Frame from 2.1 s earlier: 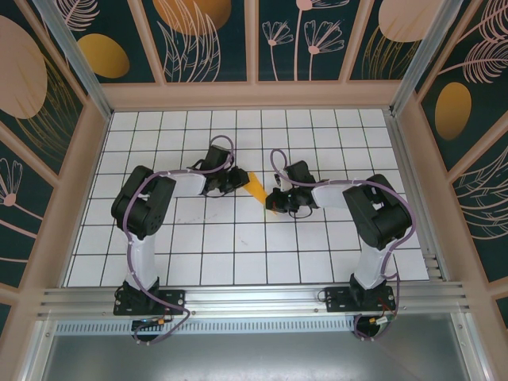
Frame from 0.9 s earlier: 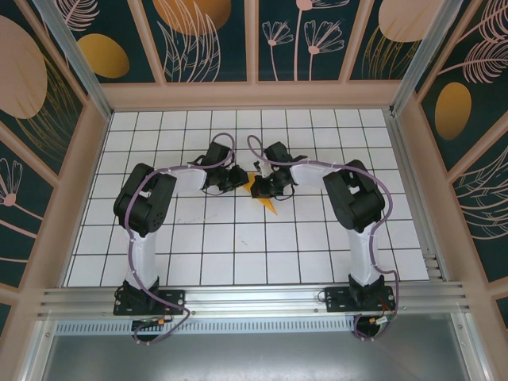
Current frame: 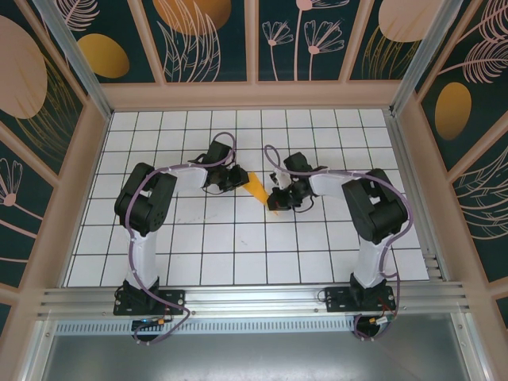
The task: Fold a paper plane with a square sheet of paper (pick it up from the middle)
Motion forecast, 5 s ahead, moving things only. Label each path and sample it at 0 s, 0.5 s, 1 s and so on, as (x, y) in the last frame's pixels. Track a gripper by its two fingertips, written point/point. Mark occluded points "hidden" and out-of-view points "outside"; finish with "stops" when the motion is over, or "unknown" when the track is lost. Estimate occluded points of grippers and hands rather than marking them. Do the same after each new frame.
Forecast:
orange paper plane: (255, 187) (255, 187) (253, 187) (254, 187) (256, 188) (257, 189) (274, 181) (283, 190) (280, 198) stops
robot's left gripper: (242, 183)/(246, 181) (243, 183)/(248, 180) (234, 169)/(245, 164) (242, 182)/(258, 177) (240, 186)/(251, 183) (246, 188)/(247, 187) (263, 173)/(263, 173) (274, 184)/(274, 184) (272, 191)/(272, 191) (272, 192)/(272, 192) (268, 194)/(271, 193)
robot's right gripper: (269, 208)/(269, 208) (276, 216)/(276, 216) (284, 185)/(297, 185) (301, 182)/(324, 185) (301, 181)/(325, 185) (302, 181)/(325, 185) (305, 176)/(326, 182) (293, 190)/(306, 194) (280, 201)/(289, 204) (279, 203)/(288, 207) (281, 205)/(284, 206)

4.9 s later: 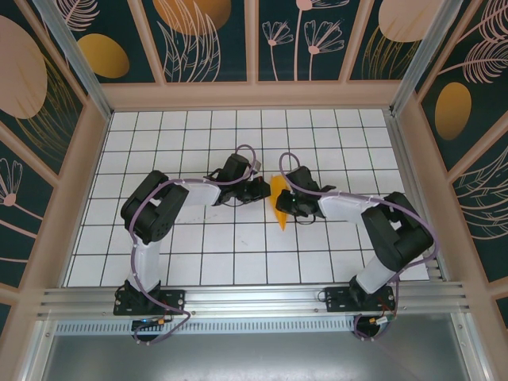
orange paper plane: (279, 198) (280, 196) (279, 196) (275, 188) (273, 172) (273, 164) (276, 162) (281, 161) stops
robot's left gripper: (270, 193)/(271, 193) (241, 180)/(251, 175) (216, 180)/(233, 173) (209, 181)/(231, 172) (194, 180)/(218, 171) (192, 183)/(216, 173) (181, 170)/(207, 161) (143, 168)/(170, 156) (119, 187)/(145, 173) (128, 176)/(155, 168) (133, 176)/(161, 170)
robot's right gripper: (280, 205)/(285, 206) (283, 199)/(283, 199) (280, 199)/(283, 200) (280, 196)/(280, 196) (276, 171)/(276, 171) (275, 168)/(278, 168) (273, 150)/(289, 152) (338, 142)/(365, 154) (366, 175)/(391, 189) (355, 168)/(381, 178) (349, 169)/(375, 175)

